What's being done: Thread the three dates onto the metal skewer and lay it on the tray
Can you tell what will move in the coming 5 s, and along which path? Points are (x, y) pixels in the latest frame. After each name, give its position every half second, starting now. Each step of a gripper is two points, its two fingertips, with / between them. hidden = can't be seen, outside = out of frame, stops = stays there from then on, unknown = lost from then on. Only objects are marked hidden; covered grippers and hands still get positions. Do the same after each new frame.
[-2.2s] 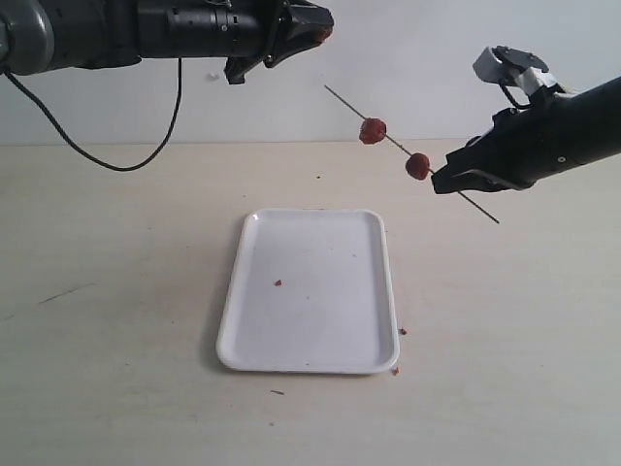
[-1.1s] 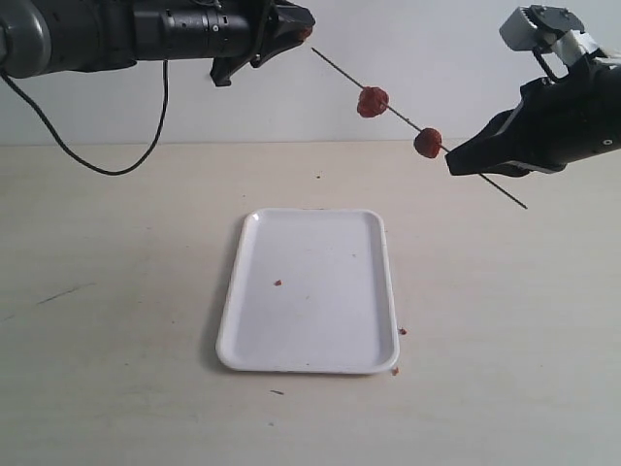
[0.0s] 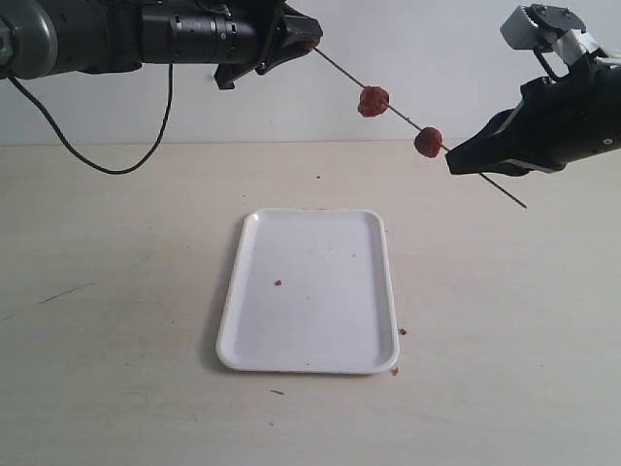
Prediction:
thin metal skewer: (419, 128) (421, 128) (423, 127) (428, 124) (433, 122) (426, 110) (414, 98) (411, 99) (407, 99) (405, 98) (382, 156)
dark red date: (428, 143) (430, 142) (432, 141) (436, 137) (441, 133) (430, 120) (414, 105) (412, 108) (408, 109) (411, 112) (385, 166)
dark red date: (373, 102) (373, 102) (373, 102) (377, 98) (381, 95) (380, 82) (375, 69) (376, 75) (376, 79) (382, 84) (366, 141)
dark red date: (310, 41) (309, 42) (308, 44) (312, 44) (316, 44) (337, 48) (361, 54) (363, 60) (365, 63) (369, 69) (356, 126)
robot's left gripper: (306, 46)/(320, 28) (316, 52)/(330, 36) (303, 48)/(318, 32) (303, 48)/(318, 32) (313, 49)/(327, 32) (320, 48)/(334, 30) (361, 61)/(375, 44) (363, 65)/(377, 48) (362, 69)/(379, 50) (354, 76)/(382, 43) (288, 128)/(288, 127)
robot's right gripper: (447, 164)/(448, 164) (447, 161)/(449, 160) (453, 161)/(454, 161) (458, 160)/(459, 159) (462, 158)/(463, 157) (453, 140)/(454, 140) (431, 126)/(432, 126) (430, 122)/(431, 122) (425, 130)/(426, 130) (425, 132)/(426, 132) (400, 167)/(401, 167)

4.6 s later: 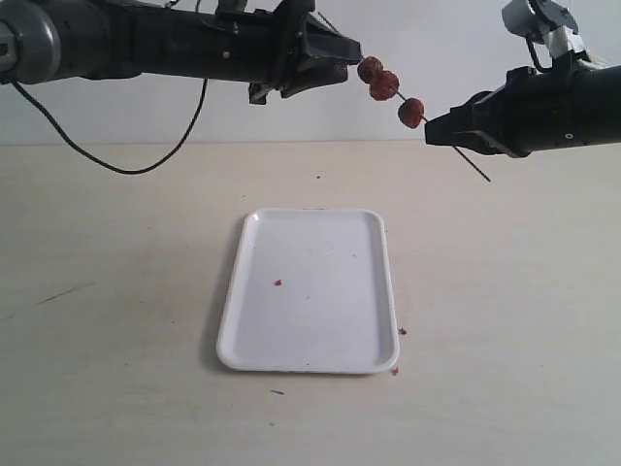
thin metal skewer: (405, 98) (376, 170) (354, 227) (336, 250) (321, 279) (331, 291) (336, 294) (339, 295) (333, 300) stops
dark red date: (411, 113) (378, 179) (353, 230) (335, 253) (320, 284) (330, 293) (334, 295) (337, 297) (333, 301) stops
dark red date: (383, 85) (362, 154) (348, 207) (333, 229) (316, 258) (323, 268) (324, 271) hidden hidden hidden (328, 278)
dark red date: (370, 70) (352, 139) (343, 193) (329, 214) (312, 244) (319, 253) hidden hidden hidden hidden (328, 256)
robot's left gripper: (347, 74)/(364, 52) (270, 152)/(270, 152) (146, 136)/(147, 136) (145, 111)/(146, 111) (156, 105)/(157, 105) (170, 107)/(171, 107) (177, 107)/(178, 107) (182, 107)/(183, 107) (188, 108)/(188, 109) (192, 111)/(193, 111) (60, 123)/(61, 124)
robot's right gripper: (425, 133)/(426, 133) (379, 196)/(380, 196) (358, 259)/(360, 259) (324, 283)/(326, 283) (317, 319)/(319, 319) (295, 321)/(337, 325) (278, 329)/(346, 329) (290, 347)/(355, 329) (278, 356)/(338, 332) (298, 328)/(360, 305) (411, 206)/(412, 206)

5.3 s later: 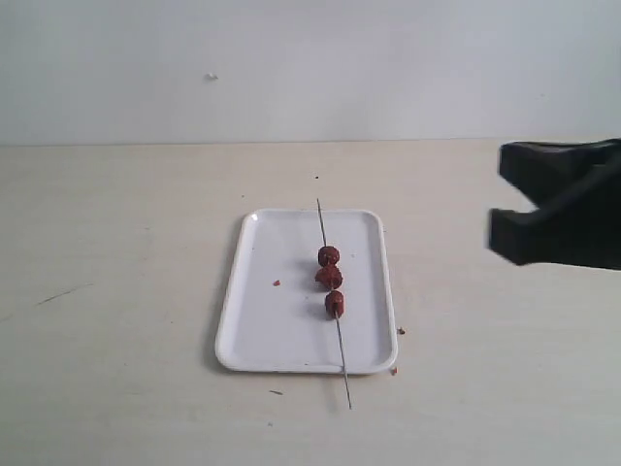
robot's right gripper: (506, 160)/(507, 160) outside outside outside outside outside outside stops

